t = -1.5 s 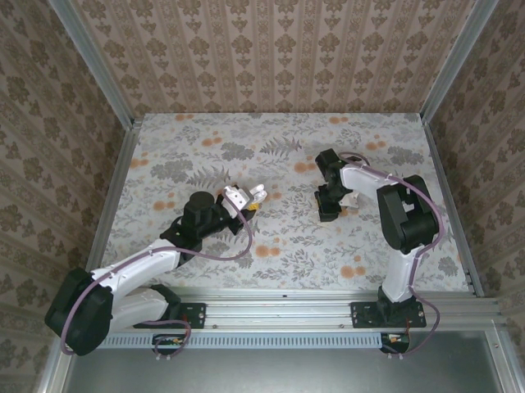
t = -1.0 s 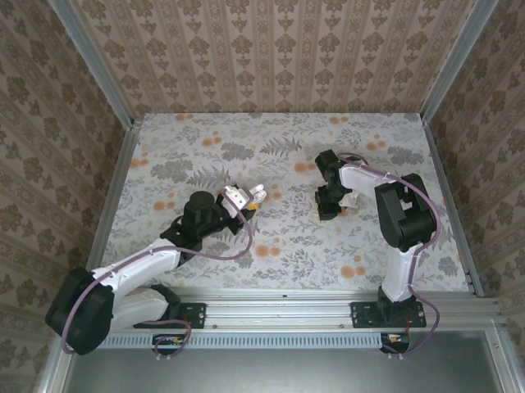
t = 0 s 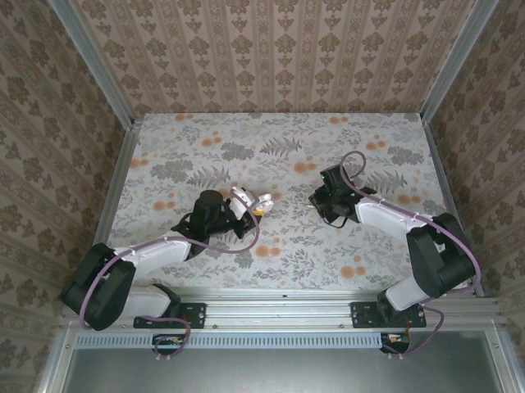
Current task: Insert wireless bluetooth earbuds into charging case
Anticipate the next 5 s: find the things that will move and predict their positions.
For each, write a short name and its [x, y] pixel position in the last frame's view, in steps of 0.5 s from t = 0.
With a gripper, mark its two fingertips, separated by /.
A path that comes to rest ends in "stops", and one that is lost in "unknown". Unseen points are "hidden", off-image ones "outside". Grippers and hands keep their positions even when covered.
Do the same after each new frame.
white charging case: [265, 204] [269, 204] [273, 204] [274, 204] [275, 205] [275, 205] [274, 204] [274, 203] [274, 203] [277, 206] [279, 212]
white earbud: [312, 207] [300, 202] [289, 197] [284, 199] [282, 202] [279, 203] [277, 203] [276, 203] [277, 205] [282, 208] [284, 215]
robot's left gripper: [261, 209]/[264, 213] [266, 209]/[269, 213] [272, 209]/[273, 213] [272, 210]/[274, 214] [273, 210]/[275, 214] [273, 210]/[275, 214] [273, 209]/[275, 213] [273, 208]/[275, 212] [273, 208]/[275, 212] [275, 209]/[277, 214] [276, 217]/[277, 222]
robot's right gripper: [313, 201]/[316, 205] [295, 188]/[298, 190] [287, 191]/[290, 189] [285, 196]/[288, 193] [283, 201]/[286, 198] [281, 200]/[284, 197] [280, 199]/[282, 196] [277, 201]/[281, 195] [276, 201]/[282, 192] [295, 199]/[303, 189] [298, 224]/[300, 214]

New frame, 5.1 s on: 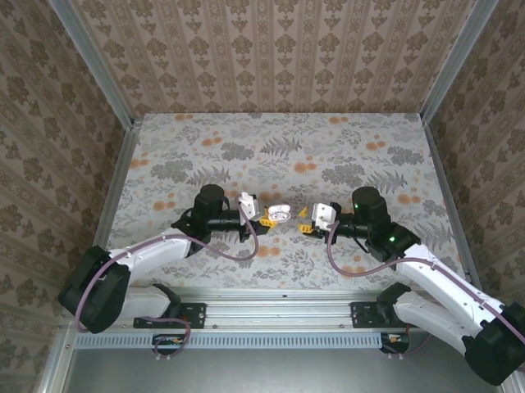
robot's right gripper: [298, 225]/[299, 216] [293, 227]/[293, 221] [288, 224]/[288, 220] [286, 224]/[286, 222] [295, 228]/[297, 216] [294, 230]/[298, 215] [283, 226]/[287, 212] [285, 222]/[288, 208] [290, 224]/[295, 207] [290, 229]/[295, 212] [285, 228]/[289, 212]

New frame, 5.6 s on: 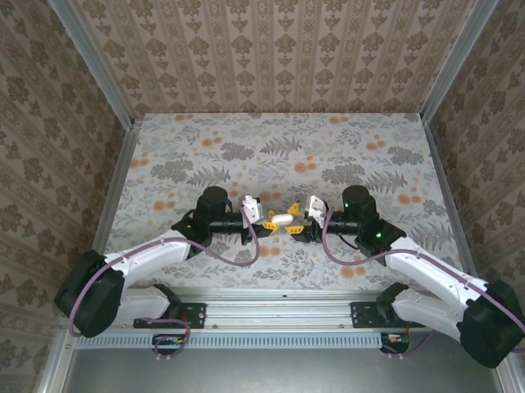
white charging case: [282, 220] [283, 221] [283, 222] [283, 224] [299, 215] [315, 206] [319, 208] [318, 216] [317, 222] stops
robot's left gripper: [278, 220]/[279, 225] [278, 219]/[279, 224] [280, 222]/[280, 227] [279, 224]/[280, 230] [276, 209]/[282, 230] [251, 201]/[268, 211] [241, 201]/[260, 207] [240, 202]/[259, 209] [237, 197]/[257, 198] [224, 211]/[244, 206] [214, 225]/[235, 219]
robot's right gripper: [285, 228]/[288, 212] [290, 227]/[295, 209] [288, 229]/[290, 213] [286, 228]/[286, 221] [305, 219]/[305, 213] [320, 211]/[322, 207] [320, 207]/[324, 204] [323, 206]/[328, 204] [326, 195]/[333, 193] [331, 186]/[342, 184] [331, 199]/[351, 196]

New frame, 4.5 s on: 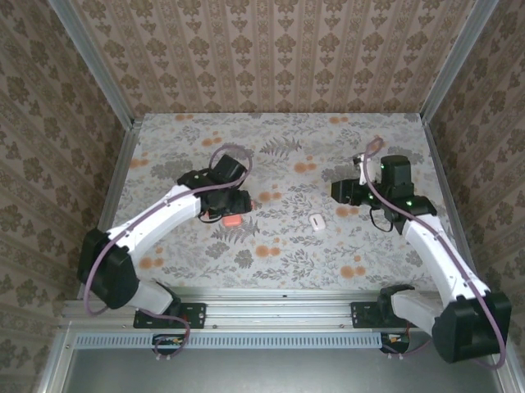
coral pink charging case: [232, 219] [232, 219] [232, 219] [232, 219] [233, 219] [234, 218] [234, 217] hidden [272, 224] [275, 226] [277, 227]
robot's left gripper: [224, 211]/[244, 206] [214, 225]/[235, 219] [219, 226]/[242, 219] [224, 225]/[247, 219] [224, 225]/[245, 220] [227, 224]/[244, 221] [233, 219]/[248, 219] [250, 216]/[262, 225] [266, 219]/[274, 232] [273, 220]/[278, 235] [275, 219]/[279, 234]
robot's right gripper: [331, 186]/[341, 184] [331, 199]/[351, 196] [326, 206]/[342, 202] [326, 209]/[343, 204] [326, 210]/[342, 205] [327, 213]/[344, 209] [325, 211]/[341, 212] [318, 209]/[330, 212] [310, 206]/[320, 211] [292, 217]/[301, 220] [282, 221]/[290, 223]

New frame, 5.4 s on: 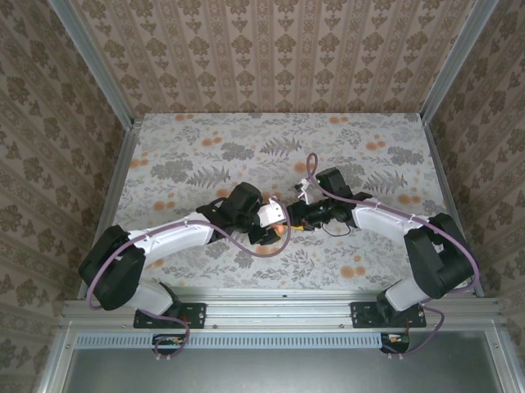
coral pink charging case: [277, 226] [278, 225] [280, 224] [288, 222] [288, 226] [286, 231] [286, 230] [286, 228] [291, 220] stops
robot's left gripper: [275, 219]/[280, 234] [275, 218]/[281, 233] [274, 213]/[281, 231] [271, 209]/[276, 228] [275, 220]/[275, 240] [283, 222]/[281, 238] [282, 230]/[281, 237] [280, 226]/[280, 230] [285, 218]/[285, 223] stops
robot's right gripper: [278, 223]/[284, 225] [277, 224]/[281, 226] [278, 223]/[281, 223] [291, 224]/[293, 221] [295, 234]/[295, 229] [292, 237]/[291, 233] [291, 238]/[290, 233] [303, 236]/[308, 215] [299, 232]/[302, 216] [297, 227]/[298, 216] [296, 226]/[297, 216]

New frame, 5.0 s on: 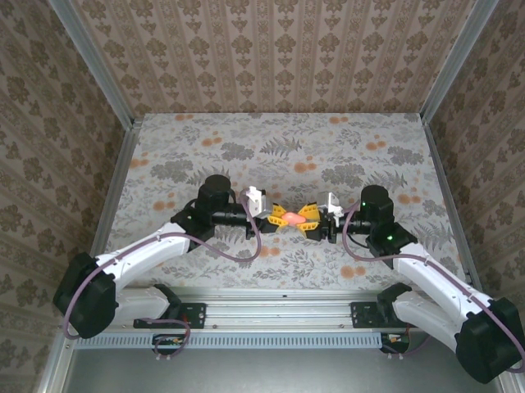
coral pink charging case: [294, 219] [294, 219] [287, 226] [284, 227] [284, 226] [282, 223] [279, 218] [267, 209] [219, 182] [174, 179] [162, 186]
robot's left gripper: [287, 217]/[287, 221] [284, 214]/[284, 233] [282, 221]/[281, 239] [282, 225]/[282, 237] [283, 226]/[283, 233] [283, 225]/[283, 232] [282, 224]/[283, 230] [272, 215]/[274, 221] [225, 184]/[229, 186] [180, 185]/[185, 184] [167, 193]/[171, 191]
robot's right gripper: [296, 226]/[297, 216] [298, 223]/[298, 216] [291, 234]/[290, 228] [288, 230]/[287, 225] [287, 231]/[287, 223] [287, 228]/[287, 214] [291, 215]/[293, 201] [291, 212]/[294, 195] [272, 199]/[280, 189] [244, 194]/[256, 194] [211, 206]/[223, 204]

